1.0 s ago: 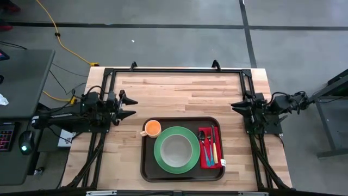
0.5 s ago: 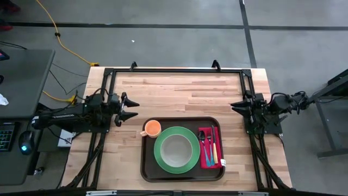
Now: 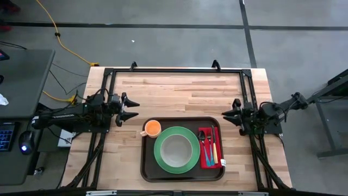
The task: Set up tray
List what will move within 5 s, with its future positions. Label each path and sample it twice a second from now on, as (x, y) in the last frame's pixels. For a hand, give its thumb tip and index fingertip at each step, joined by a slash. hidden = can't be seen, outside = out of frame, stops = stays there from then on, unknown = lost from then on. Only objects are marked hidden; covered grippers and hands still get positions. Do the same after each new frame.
human hand: outside outside outside outside outside outside outside outside outside (10, 164)/(16, 166) (17, 148)/(25, 150)

